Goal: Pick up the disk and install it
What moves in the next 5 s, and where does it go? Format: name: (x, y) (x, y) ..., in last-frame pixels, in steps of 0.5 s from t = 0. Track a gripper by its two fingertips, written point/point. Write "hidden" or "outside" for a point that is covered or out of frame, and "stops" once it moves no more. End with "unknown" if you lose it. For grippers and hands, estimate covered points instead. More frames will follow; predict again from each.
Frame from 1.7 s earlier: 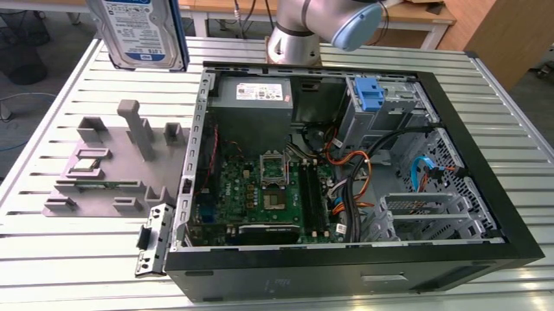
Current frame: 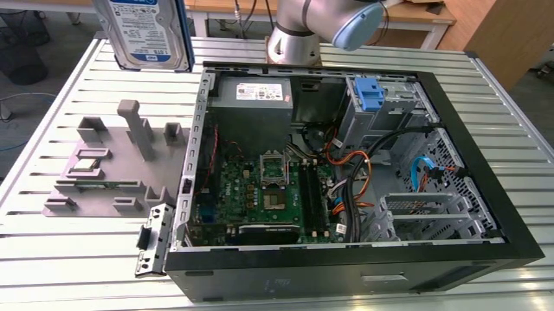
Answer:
hard disk in blue caddy: (145, 26) (149, 26) (154, 27) (160, 27) (165, 28) (167, 28) (167, 28) (169, 28) (172, 28) (175, 28) (178, 28)
gripper: outside/(120, 2) outside/(125, 2) outside/(133, 2) outside/(141, 2) outside/(147, 2) outside/(149, 2) outside/(149, 3) outside/(150, 3) outside/(154, 3) outside/(158, 3) outside/(161, 3)

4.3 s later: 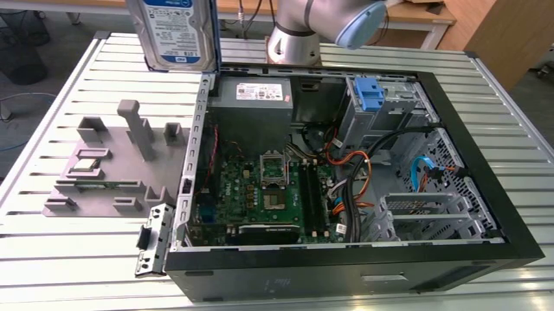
hard disk in blue caddy: (174, 28) (177, 28) (179, 28) (182, 28) (185, 29) (188, 29) (192, 29) (195, 29) (199, 29) (202, 29) (206, 29)
gripper: outside/(156, 3) outside/(160, 3) outside/(163, 3) outside/(166, 3) outside/(169, 3) outside/(172, 3) outside/(176, 3) outside/(180, 3) outside/(184, 4) outside/(188, 4) outside/(192, 4)

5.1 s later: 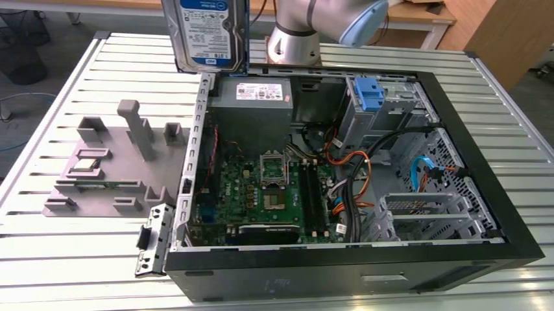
hard disk in blue caddy: (207, 29) (210, 29) (213, 29) (216, 29) (219, 29) (221, 29) (223, 30) (225, 30) (229, 30) (232, 30) (236, 30)
gripper: outside/(193, 4) outside/(197, 4) outside/(201, 4) outside/(204, 4) outside/(207, 4) outside/(209, 5) outside/(211, 5) outside/(213, 5) outside/(216, 5) outside/(221, 5) outside/(226, 5)

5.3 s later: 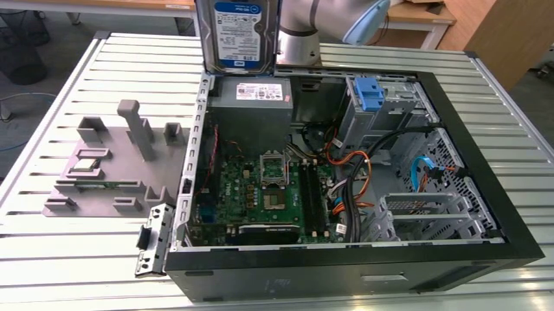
hard disk in blue caddy: (238, 30) (242, 30) (247, 31) (251, 31) (255, 31) (260, 31) (265, 32) (270, 32) (275, 33) (280, 33) (285, 34)
gripper: outside/(228, 5) outside/(233, 6) outside/(238, 6) outside/(242, 6) outside/(247, 6) outside/(252, 6) outside/(257, 7) outside/(262, 7) outside/(268, 7) outside/(274, 8) outside/(279, 8)

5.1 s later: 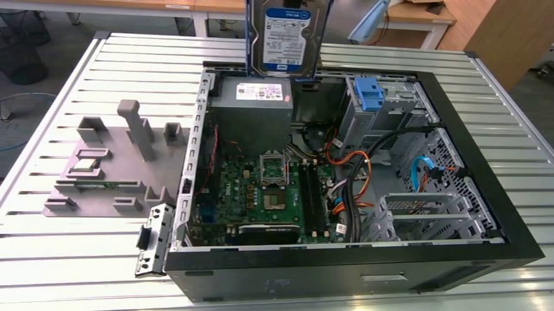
hard disk in blue caddy: (286, 34) (291, 34) (296, 35) (301, 35) (301, 35) (302, 36) (302, 38) (303, 39) (303, 41) (303, 43) (304, 46)
gripper: outside/(280, 8) outside/(286, 8) outside/(293, 9) outside/(298, 9) outside/(299, 9) outside/(300, 10) (299, 2)/(300, 12) (299, 4)/(300, 15) (300, 6)/(301, 17) (300, 8)/(301, 19) (300, 11)/(302, 22)

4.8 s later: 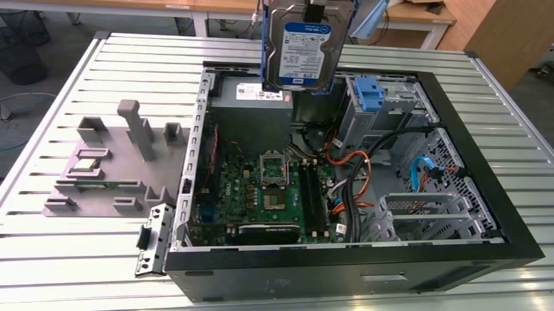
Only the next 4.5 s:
hard disk in blue caddy: (304, 45) (304, 47) (305, 49) (305, 51) (305, 52) (305, 54) (306, 56) (306, 58) (306, 61) (306, 63)
gripper: (300, 10)/(302, 21) (301, 12)/(302, 24) (301, 15)/(303, 26) (302, 16)/(303, 28) (302, 18)/(304, 30) (302, 20)/(304, 32) (303, 22)/(304, 34) (303, 24)/(305, 37) (304, 27)/(305, 40) (304, 29)/(306, 42)

